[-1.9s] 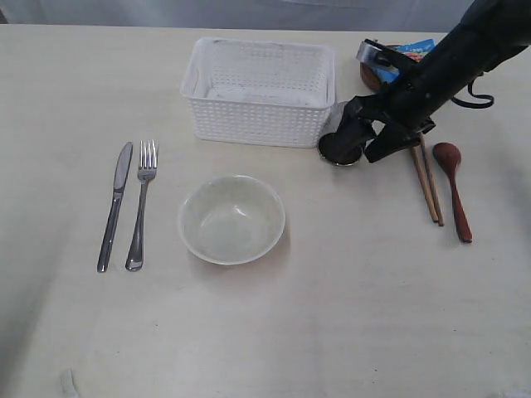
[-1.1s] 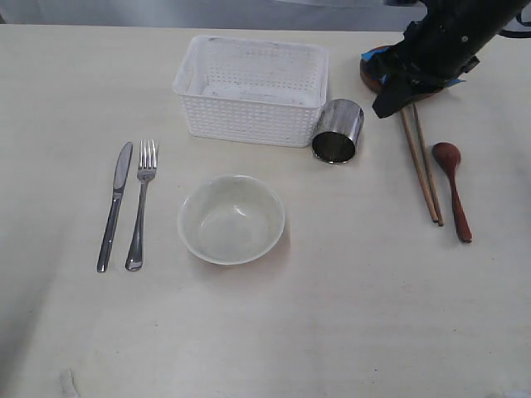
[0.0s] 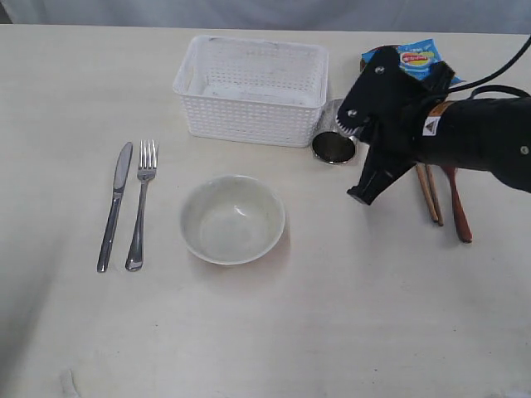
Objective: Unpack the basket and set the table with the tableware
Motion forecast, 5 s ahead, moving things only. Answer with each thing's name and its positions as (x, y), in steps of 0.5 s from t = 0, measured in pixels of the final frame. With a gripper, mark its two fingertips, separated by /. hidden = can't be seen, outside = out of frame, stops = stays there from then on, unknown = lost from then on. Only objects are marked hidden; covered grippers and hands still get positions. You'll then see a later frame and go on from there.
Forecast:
robot's right gripper: (362, 133)/(362, 133) (369, 134)/(369, 134) (368, 128)/(368, 128) (363, 140)/(363, 140) (373, 150)/(373, 150) (366, 163)/(366, 163) (365, 189)/(365, 189) (361, 193)/(362, 190) (348, 187)/(381, 140) (339, 171)/(372, 127) (330, 154)/(365, 115)

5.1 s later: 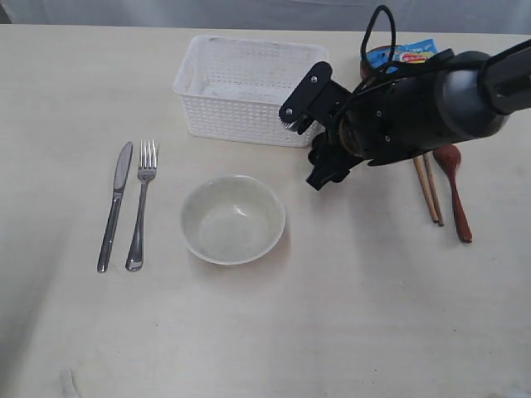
white plastic basket: (252, 90) (231, 89) (231, 89) (231, 89) (231, 89) (233, 87) (244, 80) (254, 72) stops
stainless steel cup: (338, 131) (324, 133) (342, 90) (288, 59) (192, 54) (115, 57) (132, 70) (148, 84) (141, 89) (144, 89) (119, 96)
robot's right gripper: (329, 155)/(362, 116) (349, 133)/(356, 124) (372, 78)/(377, 75) (322, 67)/(327, 65) (220, 21)/(226, 20) (131, 58)/(136, 57) (134, 98)/(138, 95) (184, 76)/(188, 75) (166, 95)/(170, 94) (165, 75)/(170, 73) (141, 87)/(146, 85)

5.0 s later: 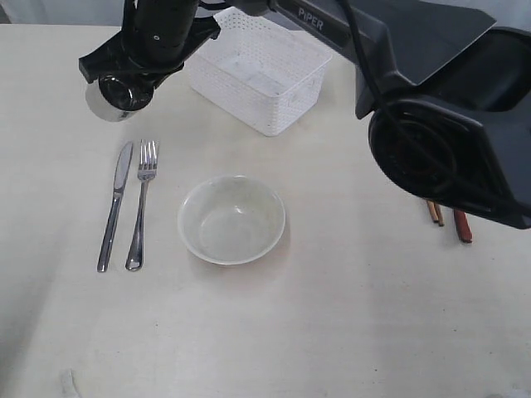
stainless steel cup: (119, 96) (116, 85) (129, 70) (140, 90) (144, 99) (147, 102) (150, 104) (152, 105) (151, 105) (153, 108) (144, 107)
robot's right gripper: (141, 87)/(146, 85) (138, 78)/(142, 76) (150, 65)/(154, 64) (159, 82)/(163, 81) (166, 97)/(170, 95) (165, 95)/(169, 94) (172, 98)/(176, 97) (171, 98)/(176, 96) (167, 93)/(172, 91) (159, 90)/(173, 85) (141, 90)/(162, 84)

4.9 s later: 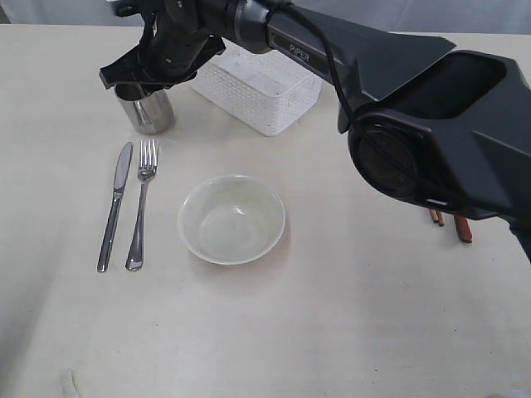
dark red wooden spoon: (453, 188) (453, 188) (453, 188) (453, 188) (453, 188) (453, 188) (453, 188) (453, 187) (450, 179) (450, 177) (469, 156)
robot's right gripper: (142, 89)/(163, 83) (135, 86)/(156, 80) (139, 81)/(161, 73) (119, 37)/(156, 26) (170, 58)/(205, 43) (334, 55)/(339, 53) (466, 141)/(472, 142) (458, 186)/(464, 186) (446, 181)/(452, 182) (438, 184)/(466, 187) (459, 176)/(465, 177)

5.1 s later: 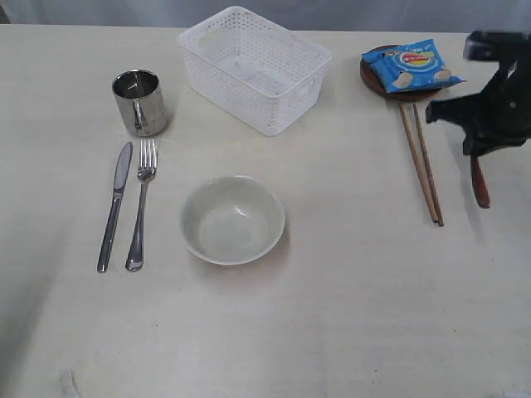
dark red wooden spoon: (474, 151) (314, 157) (271, 235) (258, 228) (246, 245) stops
robot's right gripper: (469, 150)/(475, 151) (309, 159)/(316, 157) (266, 237)/(272, 234) (252, 229)/(258, 225) (233, 225)/(258, 211) (314, 143)/(340, 128) (405, 124)/(431, 123) (392, 159)/(415, 158) (393, 156)/(416, 155) (404, 140)/(427, 141) (393, 140)/(415, 143)

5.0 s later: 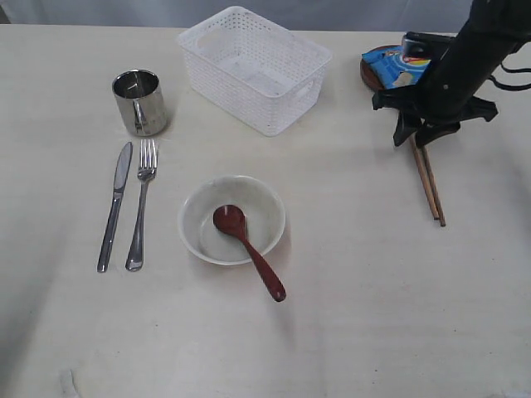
wooden chopstick: (419, 160) (402, 159) (402, 159) (403, 167) (388, 110) (261, 201) (238, 201) (242, 212) (241, 219) (249, 202) (257, 185)
robot's right gripper: (393, 140)/(415, 143) (392, 152)/(414, 153) (380, 163)/(402, 162) (394, 165)/(398, 164) (375, 100)/(380, 100) (247, 193)/(249, 189) (232, 215)/(233, 211) (231, 216)/(232, 212) (231, 227)/(241, 202) (275, 119)/(293, 96) (309, 96)/(327, 85)

